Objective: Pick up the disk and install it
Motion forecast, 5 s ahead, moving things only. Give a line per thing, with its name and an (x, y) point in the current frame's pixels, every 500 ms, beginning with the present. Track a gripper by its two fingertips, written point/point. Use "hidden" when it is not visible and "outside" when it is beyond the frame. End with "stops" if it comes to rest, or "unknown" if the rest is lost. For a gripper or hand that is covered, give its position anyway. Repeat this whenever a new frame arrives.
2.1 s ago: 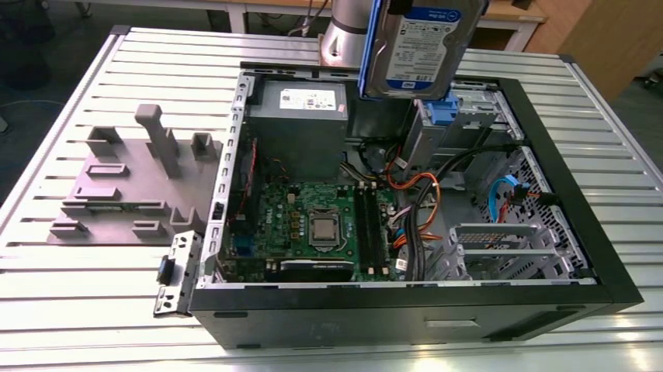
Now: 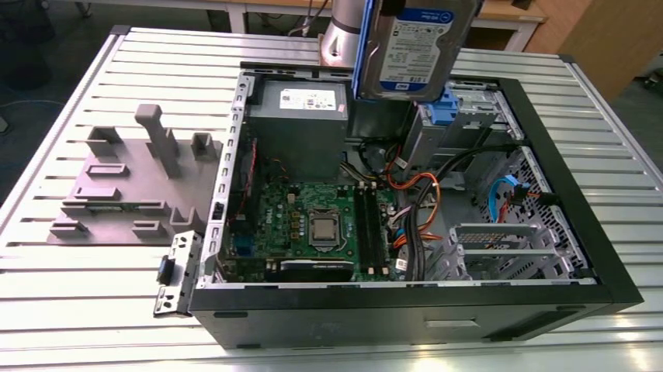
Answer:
hard disk in blue caddy: (415, 40) (414, 44) (413, 50) (412, 57) (413, 59) (413, 62) (413, 64) (414, 67) (415, 69) stops
gripper: outside/(391, 13) (384, 2)/(388, 16) (383, 9)/(387, 23) (382, 14)/(386, 29) (382, 17)/(386, 33) (382, 20)/(386, 35) (382, 21)/(386, 37) (382, 26)/(386, 42) (382, 27)/(387, 44) stops

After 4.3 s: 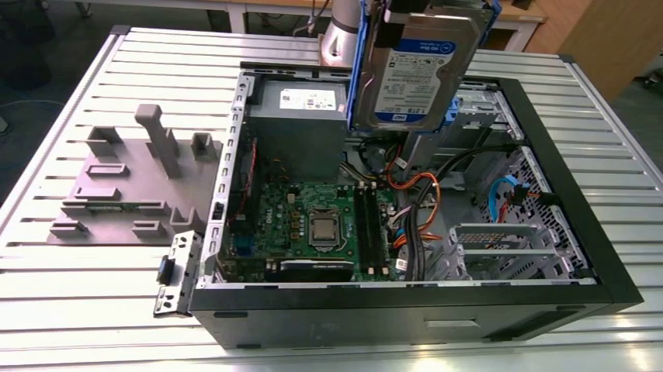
hard disk in blue caddy: (415, 70) (416, 72) (417, 74) (417, 77) (418, 81) (419, 83) (420, 86) (422, 90) (422, 92) (423, 94) (424, 97)
gripper: (382, 27)/(387, 44) (383, 31)/(388, 48) (383, 31)/(388, 48) (384, 32)/(388, 49) (385, 38)/(389, 56) (385, 40)/(390, 58) (385, 41)/(390, 59) (387, 47)/(392, 65) (387, 48)/(392, 66) stops

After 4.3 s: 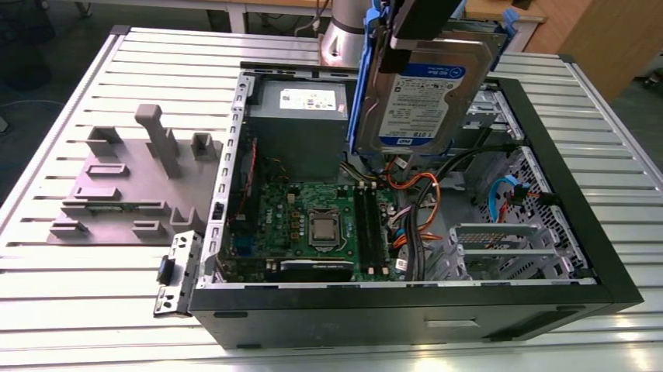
hard disk in blue caddy: (423, 93) (423, 96) (424, 99) (425, 102) (425, 103) (426, 105) (427, 106) (429, 111) (436, 121) (445, 126) (452, 129)
gripper: (388, 49)/(392, 68) (388, 51)/(393, 69) (389, 53)/(393, 72) (390, 57)/(394, 77) (390, 59)/(395, 79) (390, 59)/(395, 79) (390, 59)/(395, 80) (392, 66)/(397, 87) (395, 77)/(400, 99) (408, 81)/(414, 103) (415, 83)/(422, 105)

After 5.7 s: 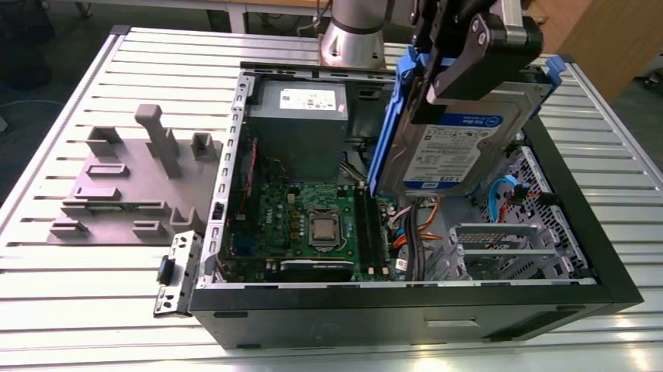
hard disk in blue caddy: (456, 138) (462, 143) (469, 148) (473, 157) (481, 162) (491, 166) (502, 170) (513, 173) (524, 177) (535, 181) (543, 183)
gripper: (417, 94)/(424, 117) (420, 98)/(427, 122) (430, 101)/(438, 125) (434, 109)/(442, 133) (437, 119)/(446, 144) (448, 124)/(457, 149) (464, 128)/(474, 153) (478, 132)/(489, 156) (492, 136)/(503, 160) (502, 139)/(514, 164) (513, 142)/(524, 166)

